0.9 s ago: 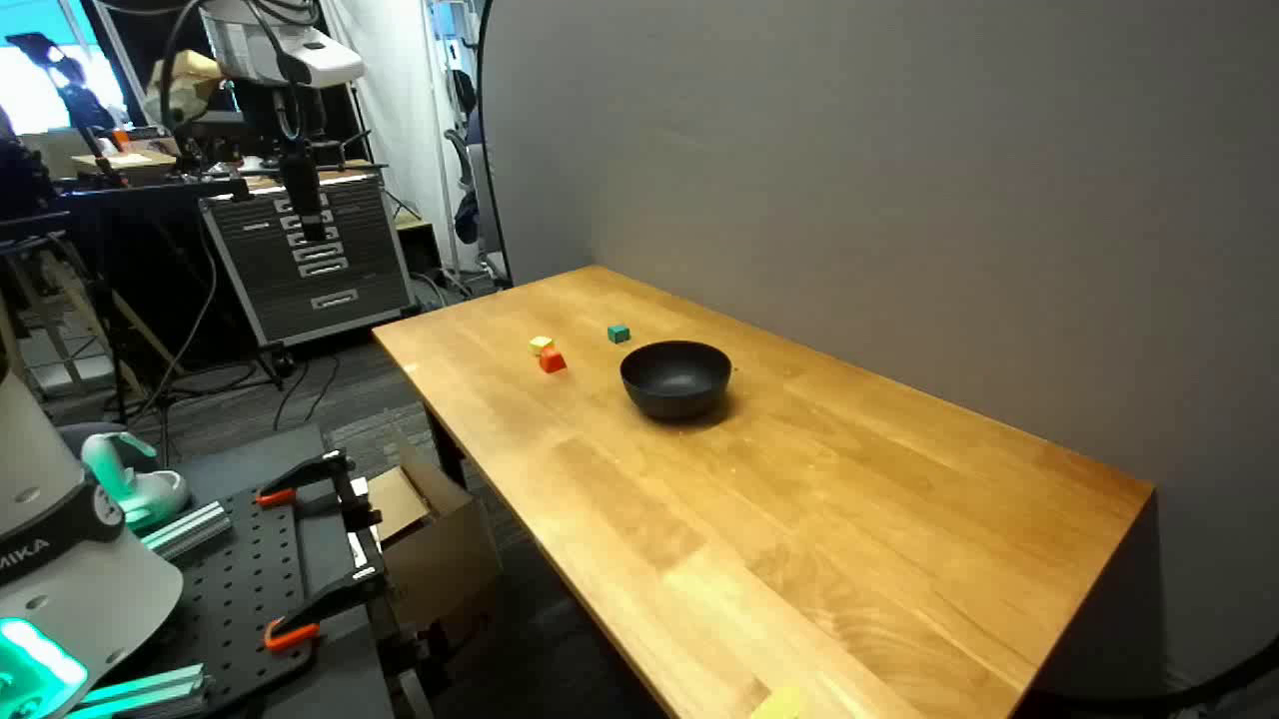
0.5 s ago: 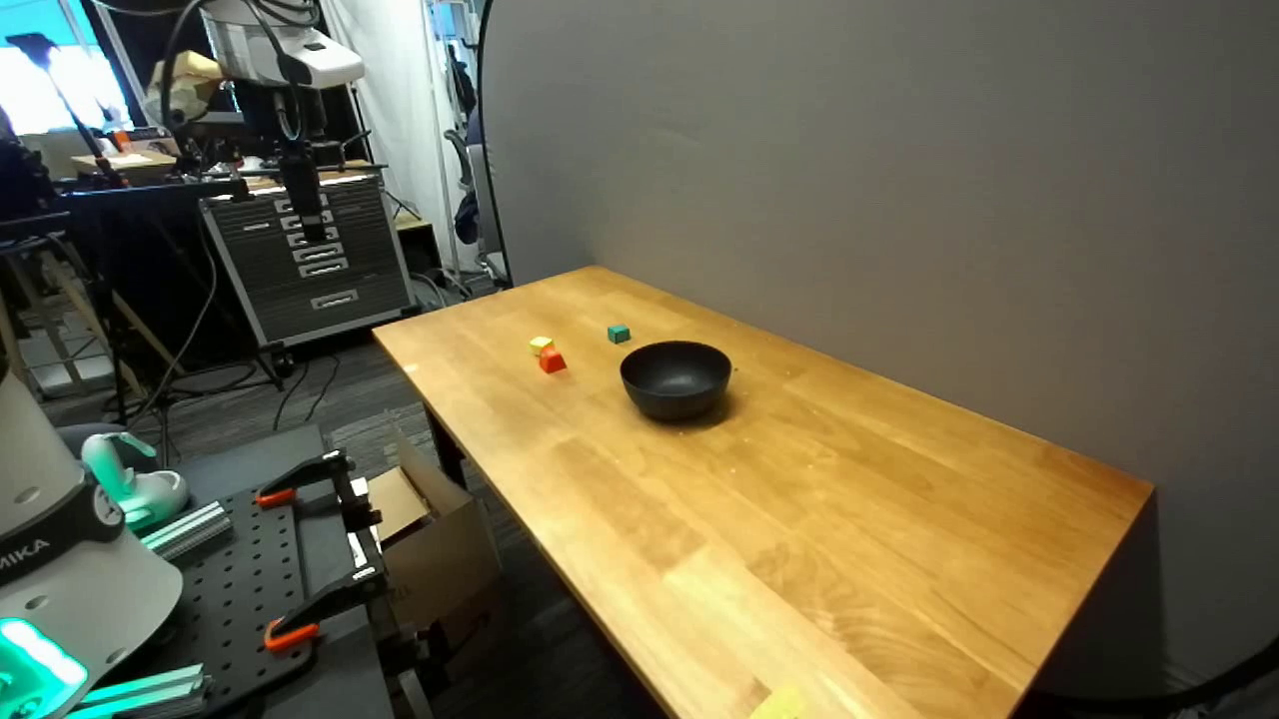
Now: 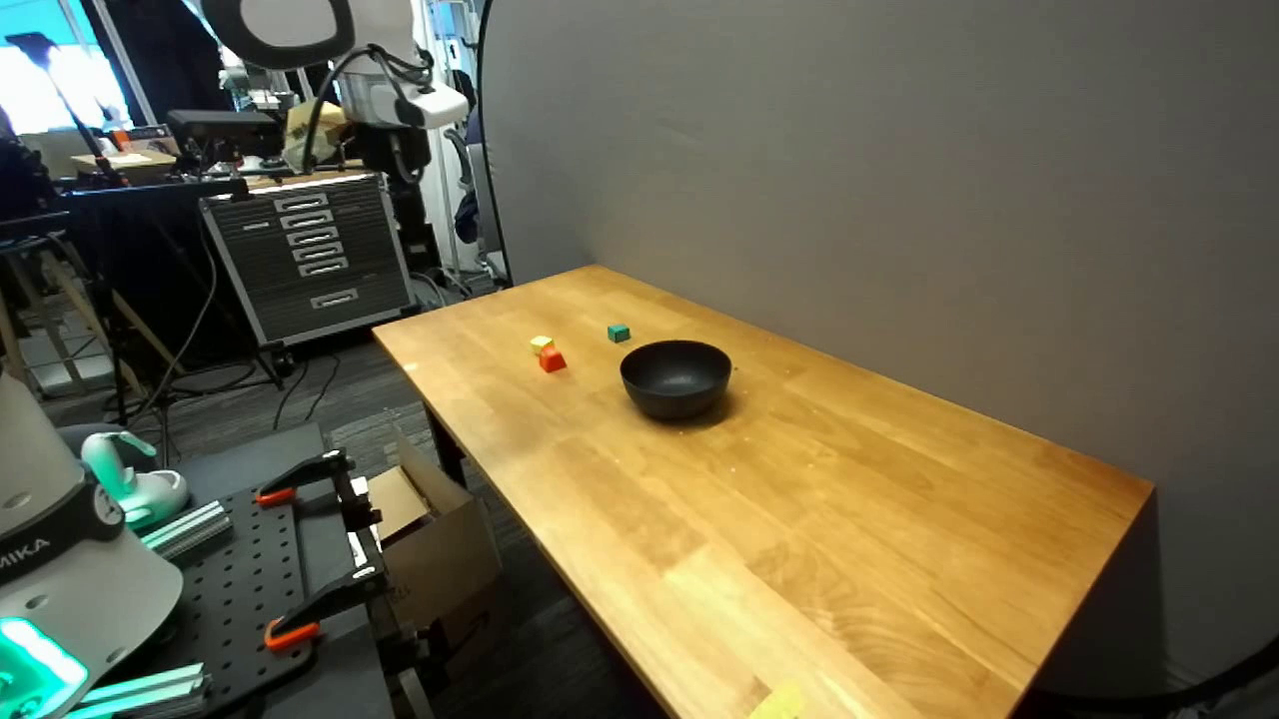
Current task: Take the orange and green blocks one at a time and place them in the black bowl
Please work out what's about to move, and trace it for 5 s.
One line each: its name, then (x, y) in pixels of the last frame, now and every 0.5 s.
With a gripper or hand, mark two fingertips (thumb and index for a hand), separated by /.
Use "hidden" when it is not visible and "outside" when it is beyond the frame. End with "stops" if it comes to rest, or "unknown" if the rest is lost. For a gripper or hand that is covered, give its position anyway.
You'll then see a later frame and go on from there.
orange block: (552, 362) (552, 362) (552, 362) (552, 362) (554, 363) (564, 357) (593, 346) (628, 360) (664, 375) (687, 384) (687, 383)
gripper: (423, 266)/(414, 236) (506, 302)/(489, 275) (559, 339)/(538, 314) (571, 352)/(549, 328) (571, 369)/(547, 348) (567, 372)/(556, 362) (609, 331)/(598, 326) (641, 327)/(632, 326) (668, 334)/(658, 331) (655, 333)/(637, 315) (607, 317)/(586, 293)

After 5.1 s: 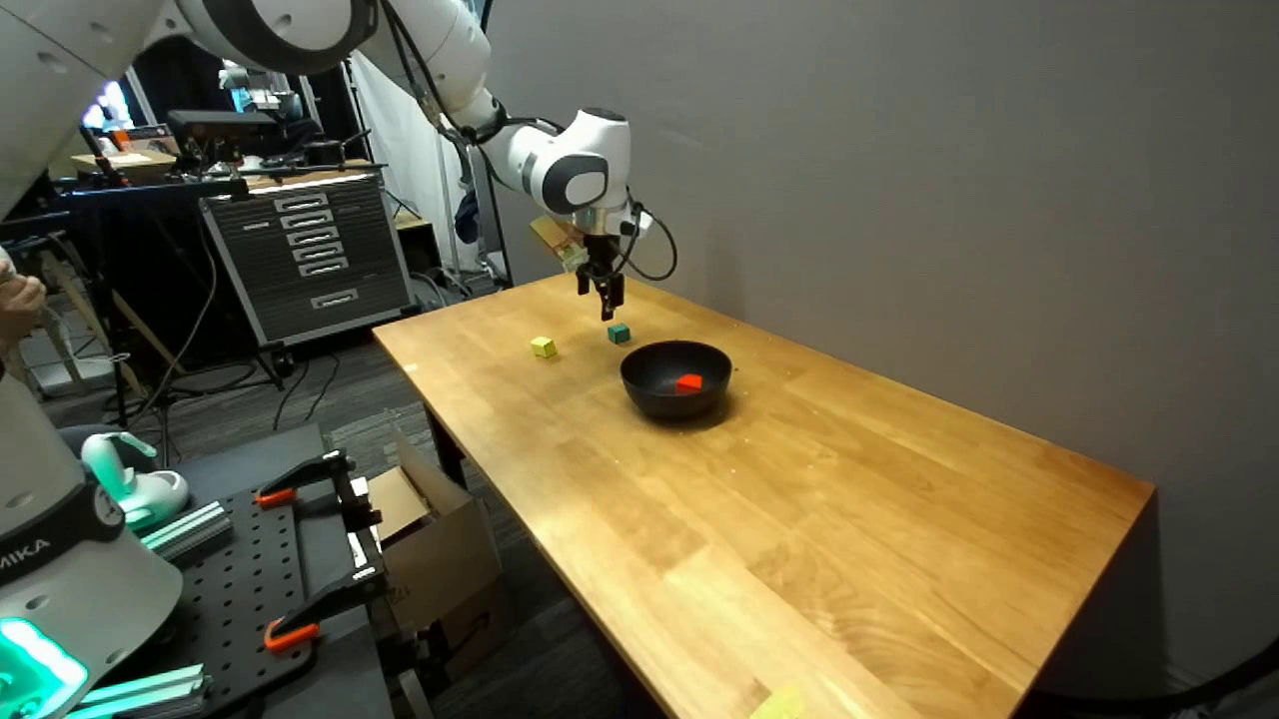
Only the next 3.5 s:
green block: (618, 334) (618, 334) (618, 334) (619, 334) (626, 334) (643, 328) (660, 323) (669, 320)
human hand: (8, 268)/(34, 282) (50, 263)/(76, 282) (57, 260)/(82, 275) (38, 268)/(64, 280) outside outside outside outside
gripper: (606, 318)/(584, 295) (619, 342)/(595, 320) (626, 350)/(601, 329) (626, 346)/(611, 336) (629, 341)/(618, 334) (665, 311)/(655, 306) (673, 311)/(665, 306) (658, 346)/(653, 339)

